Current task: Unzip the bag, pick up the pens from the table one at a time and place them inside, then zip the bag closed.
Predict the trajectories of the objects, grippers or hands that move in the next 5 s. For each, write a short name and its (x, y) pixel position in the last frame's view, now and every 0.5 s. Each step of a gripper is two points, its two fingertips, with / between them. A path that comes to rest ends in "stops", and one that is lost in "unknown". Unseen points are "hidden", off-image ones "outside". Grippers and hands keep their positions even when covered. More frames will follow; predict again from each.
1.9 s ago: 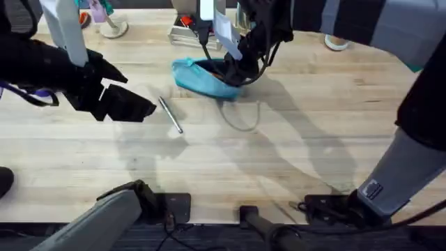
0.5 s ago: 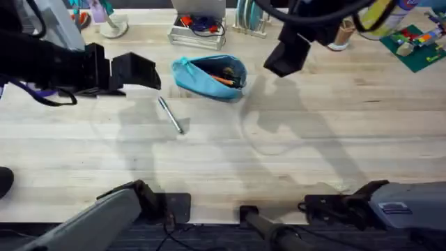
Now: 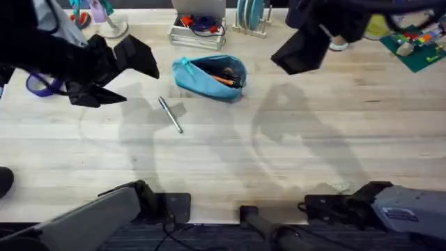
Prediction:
silver pen: (171, 115) (171, 115) (171, 115) (170, 115) (167, 114) (161, 100) (169, 84) (199, 77) (220, 74) stops
robot's left gripper: (126, 97)/(154, 75) (132, 100)/(163, 78) (145, 117)/(170, 95) (154, 121)/(177, 107) (167, 112)/(167, 112) (154, 93)/(154, 93) (166, 80)/(166, 79) (184, 68)/(184, 68) (211, 71)/(211, 71) (213, 67)/(213, 67) (209, 75)/(220, 51)
robot's right gripper: (273, 53)/(297, 8) (279, 83)/(303, 42) stops

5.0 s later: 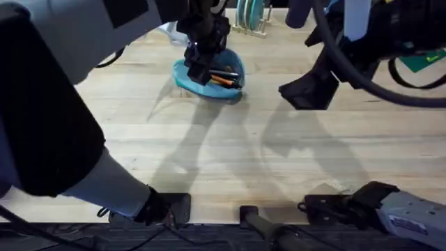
robot's left gripper: (209, 75)/(220, 51) (209, 70)/(224, 41) (188, 50)/(215, 22) (127, 71)/(164, 54) (122, 54)/(162, 45) (117, 59)/(157, 47) (118, 70)/(151, 64) (100, 51)/(136, 64) (106, 52)/(134, 78) (106, 54)/(127, 78) (117, 57)/(133, 79)
robot's right gripper: (281, 85)/(305, 44) (281, 85)/(305, 44) (281, 85)/(305, 44) (280, 84)/(304, 43) (274, 78)/(298, 38) (270, 71)/(294, 31) (254, 61)/(278, 23) (253, 61)/(277, 24) (253, 62)/(277, 24) (233, 52)/(258, 10) (198, 49)/(226, 14)

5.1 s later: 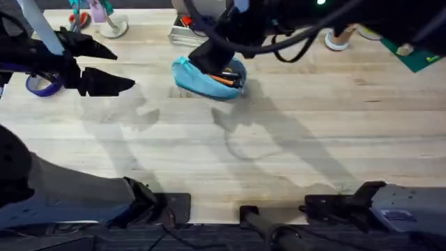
robot's right gripper: (195, 51)/(222, 17) (182, 57)/(206, 27) (167, 48)/(194, 19) (165, 40)/(199, 18) (168, 53)/(201, 32) (168, 65)/(197, 44) (168, 73)/(192, 45) (167, 75)/(189, 49) (174, 69)/(192, 50) (177, 75)/(192, 60) (176, 70)/(190, 56)

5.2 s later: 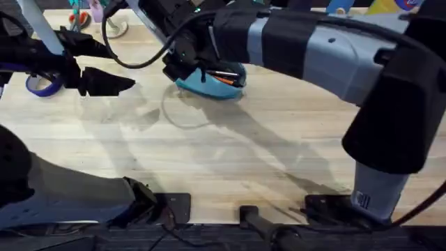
robot's left gripper: (118, 56)/(133, 78) (118, 56)/(133, 78) (118, 56)/(133, 78) (118, 56)/(133, 78) (118, 56)/(133, 78) (118, 56)/(133, 78) (118, 56)/(133, 78) (117, 56)/(133, 78) (127, 55)/(140, 73) (130, 47)/(143, 67) (153, 39)/(162, 68)
robot's right gripper: (178, 68)/(189, 57) (182, 60)/(183, 60) (183, 60)/(183, 60) (181, 60)/(181, 60) stops

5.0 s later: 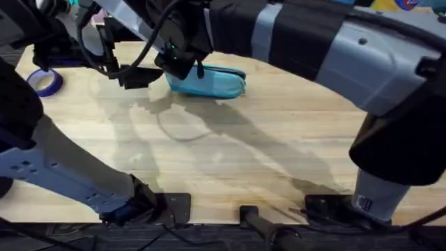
robot's left gripper: (153, 39)/(162, 68) (162, 50)/(170, 74) (162, 48)/(170, 71) (166, 59)/(167, 60) (166, 59)/(166, 59) (166, 59)/(166, 59) (166, 60)/(166, 60) (164, 52)/(171, 76) (172, 54)/(177, 76) (174, 66)/(174, 66) (175, 66)/(175, 66)
robot's right gripper: (178, 61)/(178, 61) (178, 61)/(178, 61) (178, 61)/(178, 61) (178, 59)/(178, 59) (176, 55)/(176, 55) (176, 55)/(176, 55) (176, 55)/(176, 55) (176, 55)/(176, 55) (176, 55)/(176, 55) (176, 55)/(176, 55) (194, 57)/(194, 57)

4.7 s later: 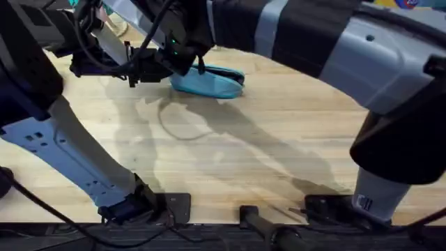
robot's right gripper: (179, 57)/(179, 57) (206, 60)/(206, 60) (225, 59)/(225, 58) (231, 55)/(231, 55) (220, 66)/(240, 39) (207, 57)/(225, 26) (207, 61)/(215, 26) (199, 58)/(204, 21) (197, 61)/(201, 25) (193, 63)/(197, 29) (190, 70)/(194, 39)

